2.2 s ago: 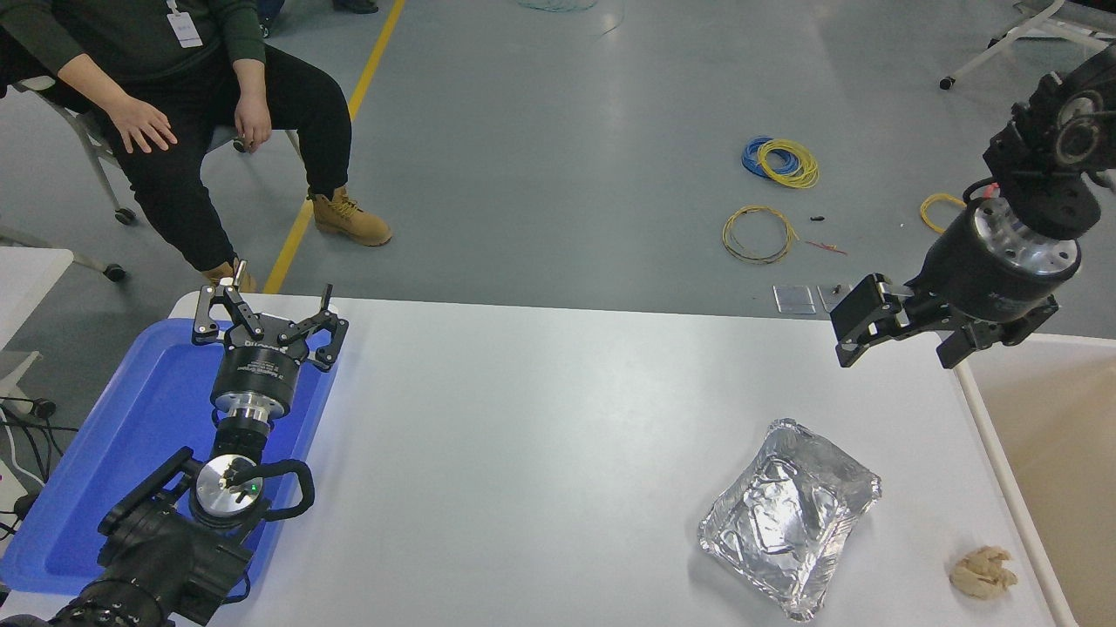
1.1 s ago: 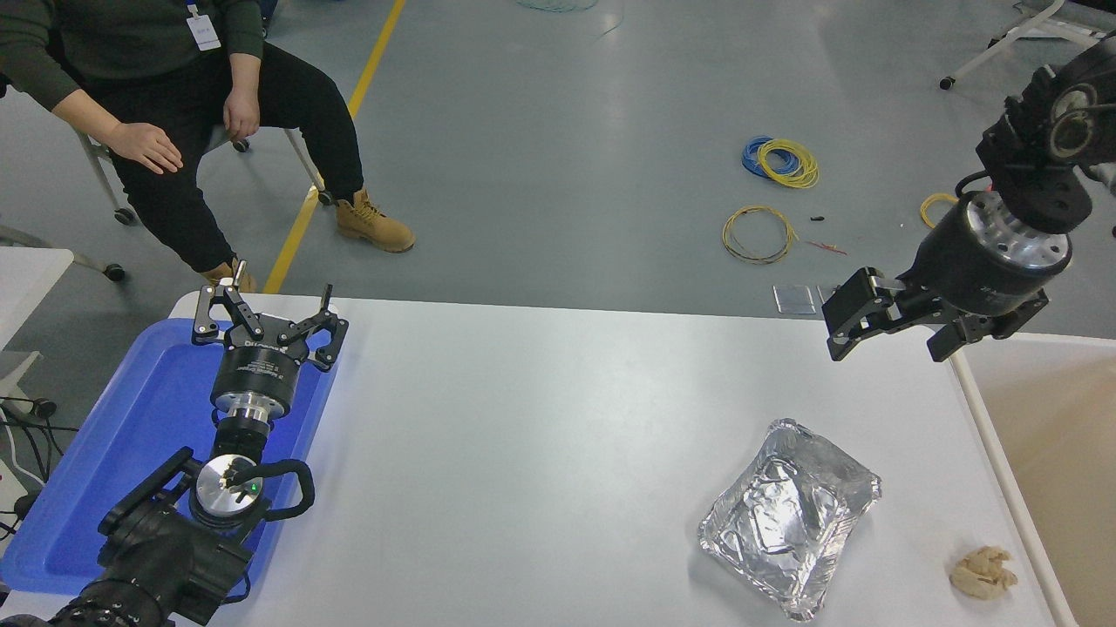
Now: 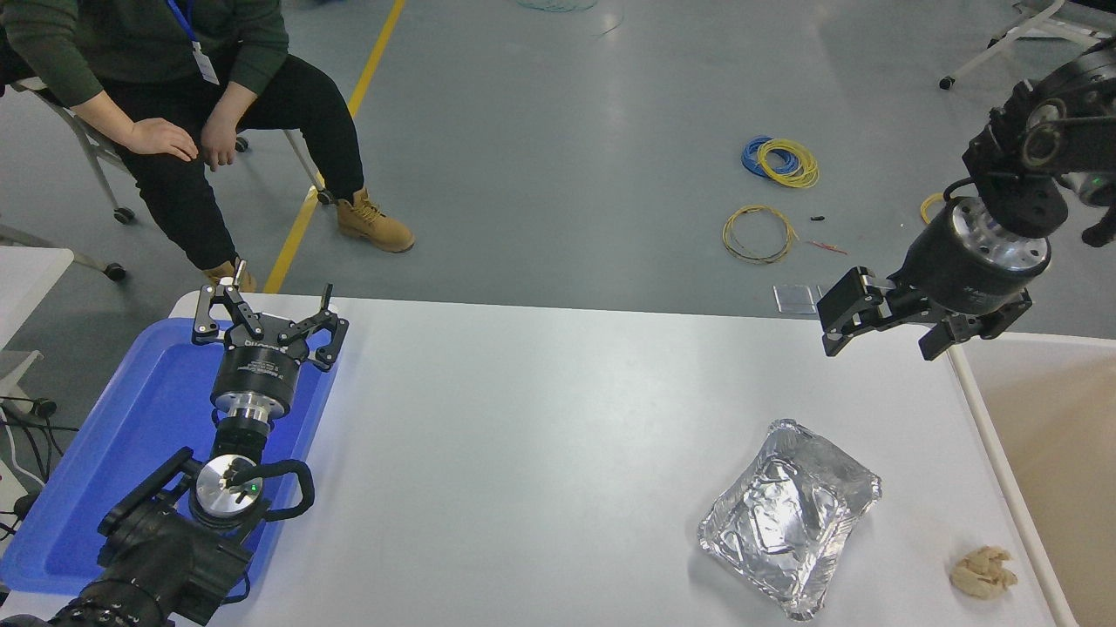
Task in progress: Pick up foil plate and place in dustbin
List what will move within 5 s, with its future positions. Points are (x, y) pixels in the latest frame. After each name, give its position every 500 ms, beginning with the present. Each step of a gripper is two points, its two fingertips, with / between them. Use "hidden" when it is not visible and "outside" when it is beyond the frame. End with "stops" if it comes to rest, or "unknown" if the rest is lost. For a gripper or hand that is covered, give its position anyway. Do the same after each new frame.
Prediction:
silver foil plate: (790, 517) (790, 517) (790, 517) (790, 517) (790, 517) (790, 517) (790, 517) (790, 517) (790, 517) (797, 526) (815, 536)
robot's right gripper: (833, 346)/(924, 351) (854, 337)/(944, 345) (889, 353)/(982, 366) (889, 399)/(979, 421) (873, 453)/(955, 493) (840, 499)/(913, 538) (830, 524)/(901, 562) (811, 528)/(872, 562) (820, 533)/(866, 555) (846, 542)/(857, 546) (858, 543)/(858, 543)

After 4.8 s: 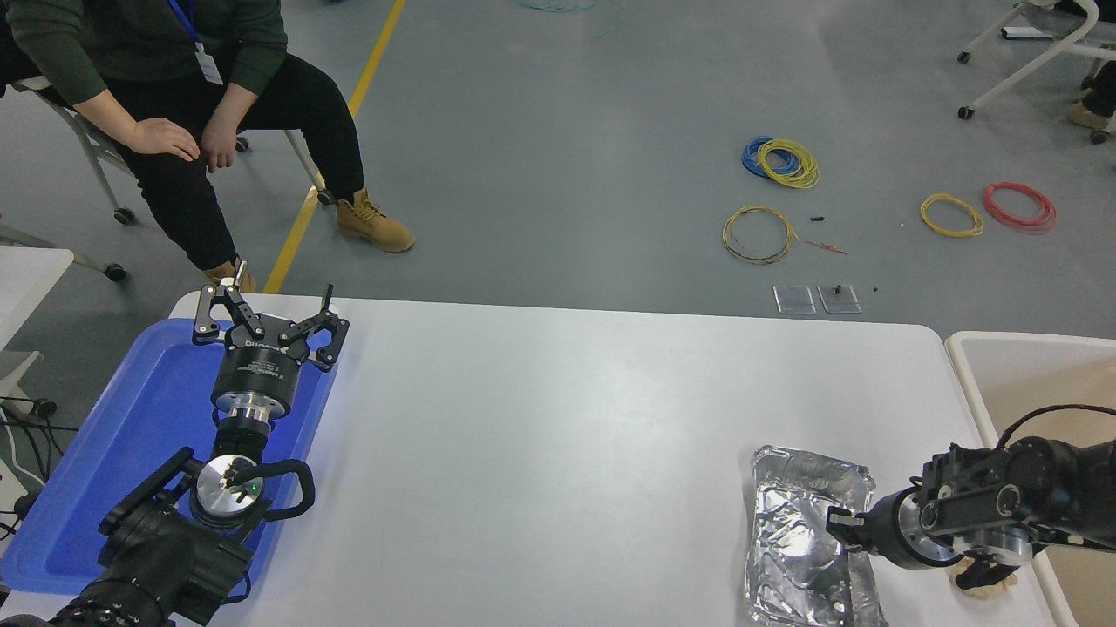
silver foil plate: (811, 543) (824, 519) (838, 426) (869, 332) (892, 295) (924, 286) (1000, 295) (1109, 309) (1114, 366) (1114, 414) (1098, 451)
robot's right gripper: (856, 545)/(856, 545) (870, 523)/(870, 523) (881, 435)/(881, 435) (914, 339)/(914, 339) (945, 274)/(945, 274) (955, 272)/(955, 272) (1068, 278)/(1068, 278) outside outside outside outside

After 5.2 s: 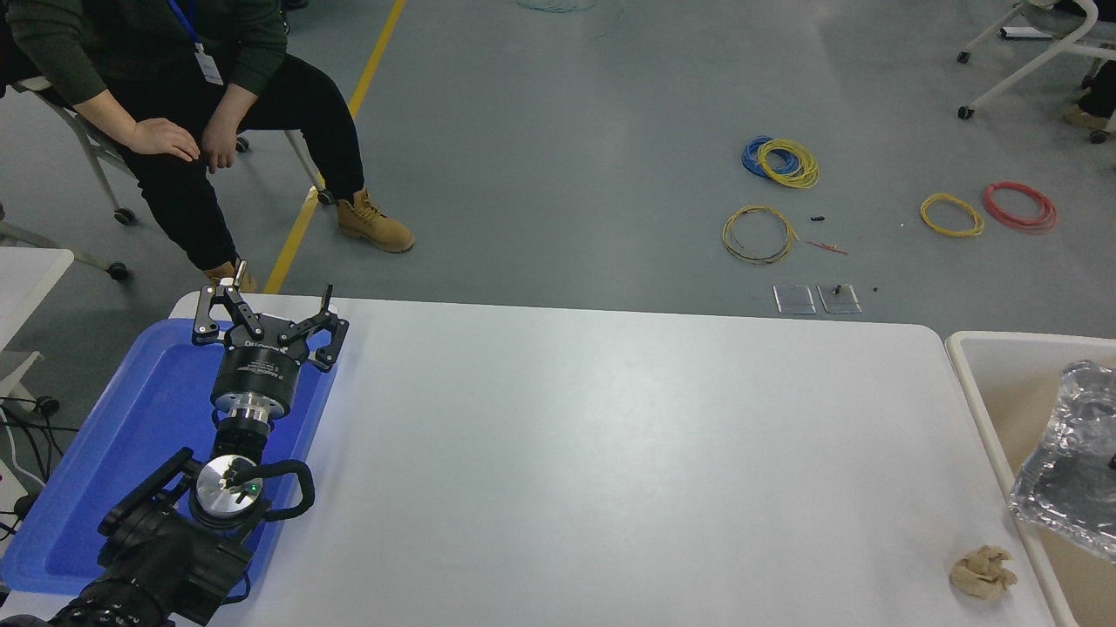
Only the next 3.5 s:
silver foil plate: (1092, 467) (1078, 485) hidden hidden hidden hidden hidden hidden
robot's right gripper: outside outside outside (1113, 358)/outside (988, 255)/(1064, 285) (875, 266)/(952, 285) (834, 321)/(919, 332) (825, 330)/(916, 335)

